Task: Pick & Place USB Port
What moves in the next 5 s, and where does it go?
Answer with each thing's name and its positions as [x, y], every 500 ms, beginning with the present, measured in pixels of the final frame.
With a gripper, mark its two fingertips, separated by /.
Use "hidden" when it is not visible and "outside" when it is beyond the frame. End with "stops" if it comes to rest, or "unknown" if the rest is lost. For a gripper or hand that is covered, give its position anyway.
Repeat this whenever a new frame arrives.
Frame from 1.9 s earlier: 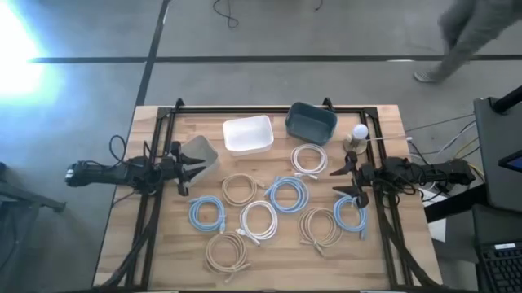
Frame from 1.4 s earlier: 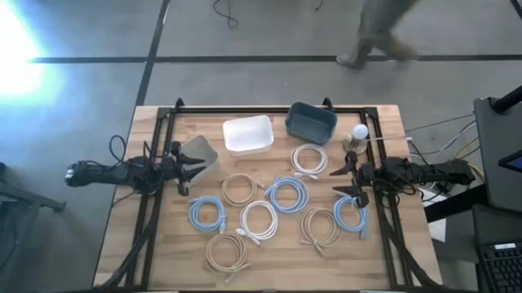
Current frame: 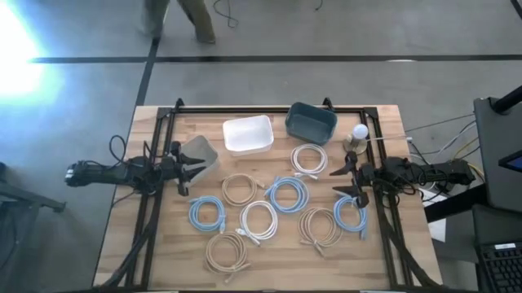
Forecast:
robot's left gripper: [205, 162]/[206, 168] [205, 162]/[206, 168] [205, 162]/[206, 168] [205, 162]/[206, 168] [205, 162]/[206, 168] [205, 162]/[206, 168] [205, 162]/[206, 168] [204, 161]/[205, 167] [204, 160]/[205, 166] [199, 154]/[200, 160] [206, 147]/[207, 153]
robot's right gripper: [333, 188]/[330, 175] [333, 188]/[330, 175] [333, 188]/[330, 175] [333, 188]/[330, 175] [333, 188]/[330, 175] [333, 188]/[330, 175] [333, 187]/[330, 175] [334, 186]/[331, 174] [339, 181]/[335, 168] [336, 172]/[334, 159] [319, 168]/[319, 155]

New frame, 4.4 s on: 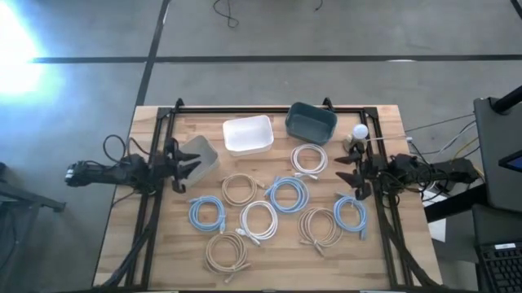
coiled blue cable: [287, 195] [287, 195] [287, 195] [287, 195] [287, 195] [285, 194] [286, 183] [292, 159] [313, 118] stops
robot's left gripper: [200, 156]/[202, 162] [203, 149]/[205, 155] [217, 146]/[219, 153] [227, 153]/[229, 159] [230, 150]/[234, 163] stops
robot's right gripper: [336, 172]/[335, 160] [324, 168]/[324, 156] [302, 165]/[304, 154] [295, 177]/[297, 166] [287, 183]/[290, 173] [286, 186]/[288, 177] [288, 179]/[288, 178] [301, 143]/[302, 141] [328, 109]/[330, 108] [326, 106]/[328, 105] [323, 112]/[325, 111]

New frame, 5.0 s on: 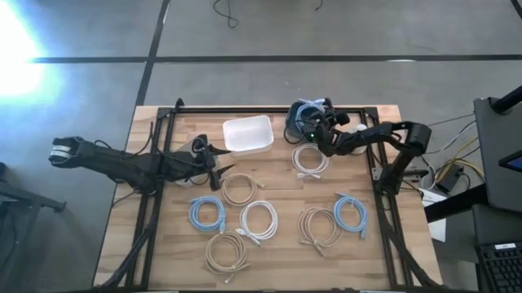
coiled beige cable: [240, 190] [240, 190] [240, 190] [240, 190] [240, 190] [240, 190] [240, 190] [242, 190] [244, 178] [222, 158] [205, 150]
robot's left gripper: [230, 150]/[234, 162] [230, 150]/[234, 162] [230, 150]/[234, 162] [230, 150]/[234, 162] [232, 158]/[236, 170] [237, 169]/[240, 178] [239, 169]/[242, 178] [240, 175]/[241, 177] [245, 168]/[246, 169] [213, 140]/[214, 141] [192, 135]/[194, 136]
robot's right gripper: [323, 112]/[325, 111] [322, 110]/[327, 108] [318, 111]/[327, 107] [312, 115]/[322, 109] [295, 144]/[302, 135] [293, 149]/[300, 140] stops

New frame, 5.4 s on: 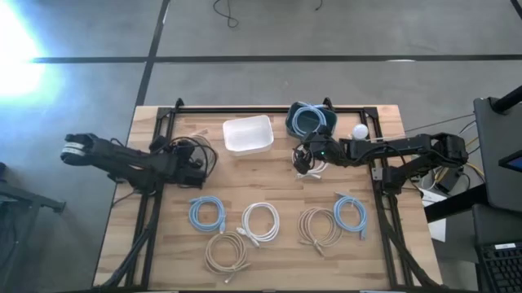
coiled white cable: [260, 223] [260, 223] [260, 223] [260, 223] [260, 223] [260, 223] [261, 224] [261, 225] [259, 224] [259, 209] [255, 155]
robot's left gripper: [183, 140]/[184, 141] [178, 147]/[180, 148] [182, 144]/[189, 148] [200, 143]/[206, 148] [238, 166]/[242, 173] [256, 184]/[257, 192] [258, 198]/[259, 206] [261, 201]/[261, 209] [259, 204]/[259, 210] [263, 187]/[263, 188] [247, 135]/[248, 135]
robot's right gripper: [293, 149]/[300, 140] [293, 149]/[300, 140] [293, 149]/[299, 141] [290, 159]/[295, 150] [287, 171]/[292, 162] stops

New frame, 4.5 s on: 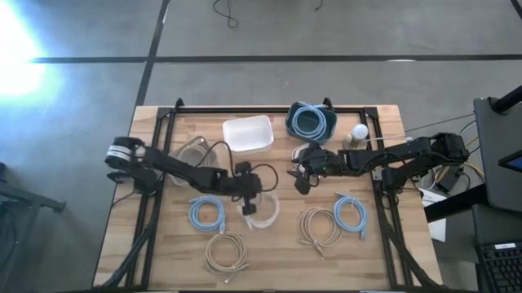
coiled white cable: [259, 209] [255, 155] [248, 126] [250, 124] [250, 126] [249, 126] stops
coiled white cable: [310, 160] [310, 160] [310, 160] [310, 160] [310, 160] [310, 160] [310, 160] [310, 160] [311, 160] [312, 163] [299, 156]
robot's left gripper: [263, 187]/[263, 188] [247, 135]/[248, 135] [235, 109]/[236, 109] [240, 112]/[241, 113] [239, 114]/[242, 116] [233, 108]/[239, 113] [239, 116]/[244, 122] [243, 114]/[249, 120] [243, 113]/[249, 119] [243, 115]/[249, 122] [238, 114]/[245, 120]
robot's right gripper: [287, 172]/[292, 162] [287, 172]/[291, 162] [287, 172]/[291, 162] [288, 172]/[292, 162] [289, 173]/[292, 162] [292, 172]/[297, 162] [300, 174]/[305, 165] [303, 175]/[308, 166] [307, 176]/[312, 168] [307, 174]/[309, 171] [291, 180]/[291, 178]

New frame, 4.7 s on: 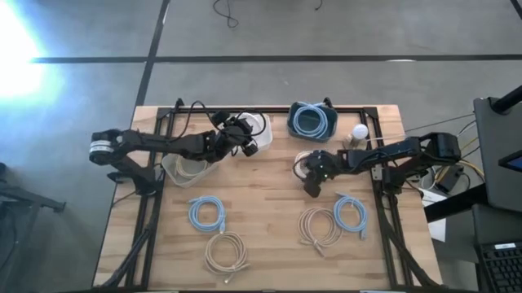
coiled white cable: [312, 166] [290, 149] [268, 132] [252, 119] [253, 122] [250, 125] stops
robot's left gripper: [245, 118]/[251, 125] [231, 111]/[238, 118] [223, 110]/[231, 117] [218, 116]/[226, 122] [218, 116]/[226, 122] [218, 116]/[226, 122] [218, 116]/[226, 122] [218, 116]/[226, 122] [218, 116]/[226, 122] [220, 120]/[227, 127] [219, 123]/[226, 130]
robot's right gripper: [302, 180]/[303, 179] [281, 166]/[282, 164] [248, 149]/[249, 146] [243, 136]/[244, 133] [243, 138]/[247, 133] [236, 143]/[240, 135] [239, 143]/[242, 137] [245, 140]/[245, 138] [242, 144]/[245, 137] [254, 149]/[257, 140] [293, 169]/[296, 160]

